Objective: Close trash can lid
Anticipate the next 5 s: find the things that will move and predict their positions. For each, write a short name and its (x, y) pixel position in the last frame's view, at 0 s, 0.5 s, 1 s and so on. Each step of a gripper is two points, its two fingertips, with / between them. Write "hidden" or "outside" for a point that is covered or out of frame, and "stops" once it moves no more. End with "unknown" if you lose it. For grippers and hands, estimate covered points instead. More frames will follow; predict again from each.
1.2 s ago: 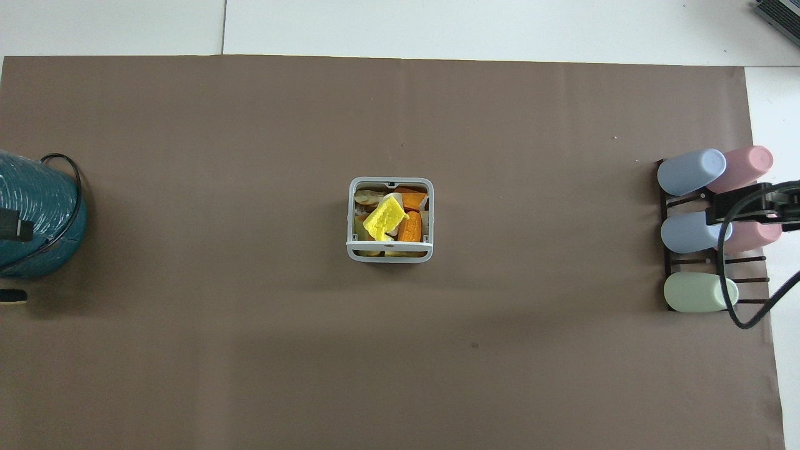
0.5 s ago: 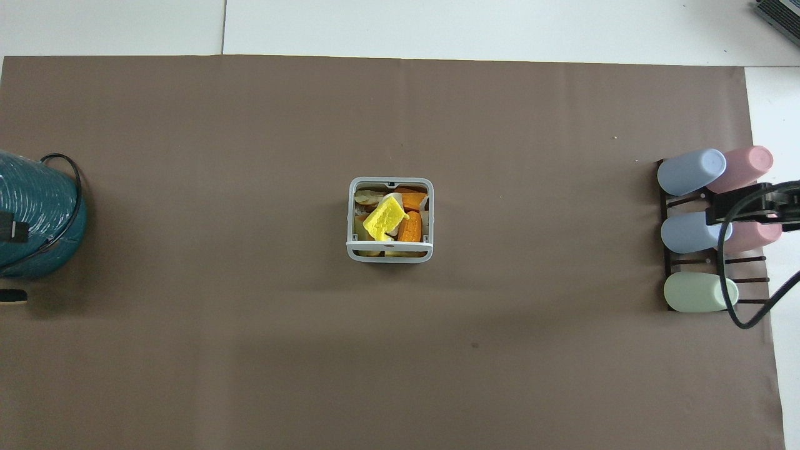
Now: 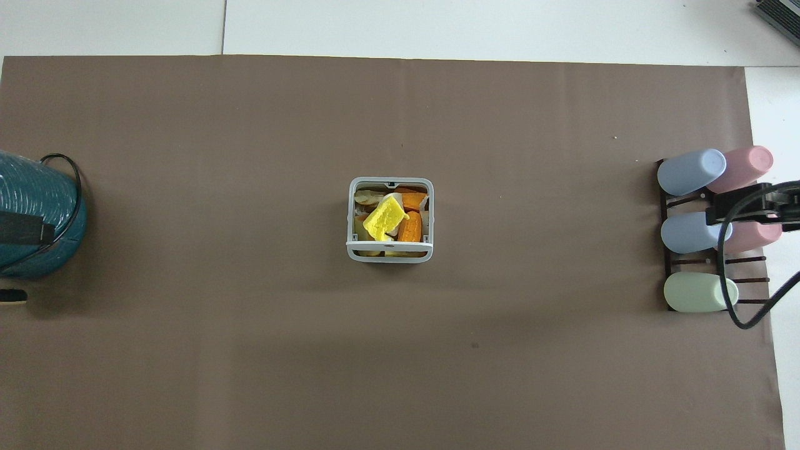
white trash can lid: (390, 249) (390, 249) (390, 249) (390, 249) (390, 249) (390, 247) (390, 236) (390, 227) (390, 222) stops
robot's left gripper: (44, 233)/outside (118, 238)/(36, 224) (241, 251)/(197, 239) (316, 268)/(315, 267) (350, 261)/(350, 261) (376, 247)/(375, 246) (380, 230)/(379, 229) (372, 210)/(372, 210) (373, 202)/(373, 202) stops

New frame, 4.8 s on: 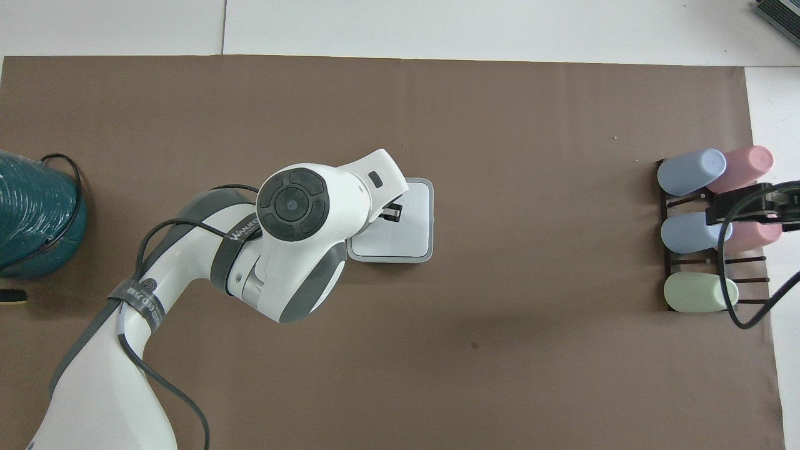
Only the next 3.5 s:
robot's left gripper: (372, 202)/(371, 202) (362, 200)/(361, 199) (285, 191)/(245, 187) (199, 197)/(134, 192) (178, 209)/(109, 205) (135, 205)/(67, 206) (95, 207)/(23, 207) (74, 197)/outside

